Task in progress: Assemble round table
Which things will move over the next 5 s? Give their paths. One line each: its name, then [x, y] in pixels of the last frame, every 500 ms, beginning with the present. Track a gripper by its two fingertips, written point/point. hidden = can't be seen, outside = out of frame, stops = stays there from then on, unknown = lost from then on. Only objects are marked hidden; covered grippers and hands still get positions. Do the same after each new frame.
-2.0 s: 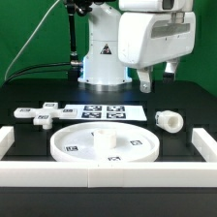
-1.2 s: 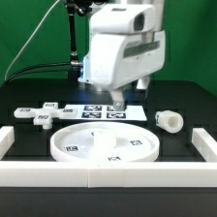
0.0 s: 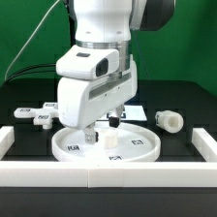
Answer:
white round tabletop: [106, 143] [106, 143] [107, 143] [111, 142] [122, 142] [134, 142] [144, 143] stops
gripper: [93, 141]/[112, 128] [96, 144]/[113, 130] [98, 145]/[112, 134] [100, 144]/[111, 135] [123, 143]/[132, 134] [139, 144]/[147, 135] [134, 142]/[148, 129] [133, 118]/[153, 108] [134, 117]/[153, 107] [145, 108]/[162, 100] [150, 106]/[166, 97]

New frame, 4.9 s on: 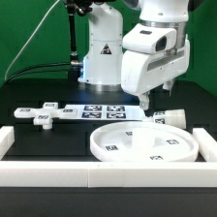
gripper: [148, 107]/[164, 98] [160, 103]/[175, 95] [168, 96]/[184, 88] [175, 99]/[190, 90] [180, 112]/[191, 97] [183, 118]/[190, 103] [182, 120]/[189, 105] [177, 114]/[186, 99] [175, 117]/[183, 100] [171, 122]/[179, 104] [169, 122]/[178, 105]

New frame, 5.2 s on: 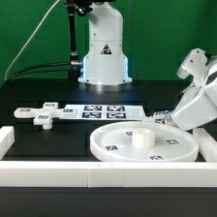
gripper: [170, 118]/[179, 102] [175, 120]/[181, 105] [176, 118]/[180, 104] [178, 122]/[181, 107] [178, 118]/[180, 112] [178, 112]/[178, 112] [176, 115]/[177, 111] [170, 120]/[176, 110] [171, 121]/[179, 112] [170, 124]/[178, 115] [169, 127]/[176, 118]

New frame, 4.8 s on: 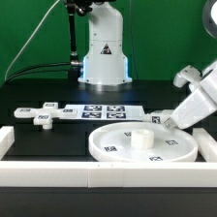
white cylindrical table leg: [165, 119] [163, 119] [162, 118] [163, 108] [161, 105] [144, 99] [140, 94] [137, 88] [130, 84] [127, 84] [138, 84]
gripper: [169, 127]/[177, 117] [168, 124]/[174, 117] [168, 123]/[172, 116] [173, 112]/[176, 104] [170, 109]/[172, 100] [152, 103]/[157, 95] [149, 106]/[155, 99] [141, 80]/[150, 76] [125, 78]/[139, 75] [110, 79]/[127, 76] [129, 82]/[147, 77]

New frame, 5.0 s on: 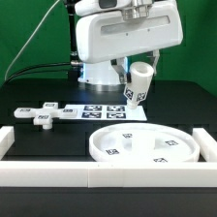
white round tabletop: [144, 145] [144, 145] [144, 145] [144, 145] [144, 145] [144, 145] [144, 145] [144, 145] [137, 144] [131, 145] [131, 145]
white cylindrical table leg: [138, 84] [147, 85] [155, 89] [138, 93] [145, 95] [147, 97] [150, 104] [148, 110] [140, 114] [132, 116] [133, 117]
gripper: [129, 82]/[147, 77] [140, 84]/[159, 79] [144, 86]/[163, 81] [135, 82]/[156, 81] [132, 86]/[153, 85] [136, 90]/[157, 89] [141, 96]/[161, 94] [138, 102]/[158, 100] [129, 106]/[150, 105] [118, 106]/[148, 105] [117, 80]/[152, 79]

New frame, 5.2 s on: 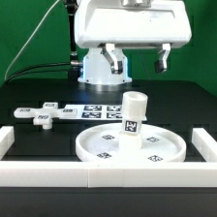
gripper: [121, 73]/[156, 72] [122, 73]/[158, 71] [132, 73]/[167, 67] [126, 64]/[162, 60] [125, 67]/[160, 63] [109, 76]/[145, 74] [112, 85]/[148, 82] [116, 97]/[151, 93] [116, 103]/[150, 99] [120, 108]/[147, 104] [123, 107]/[143, 104]

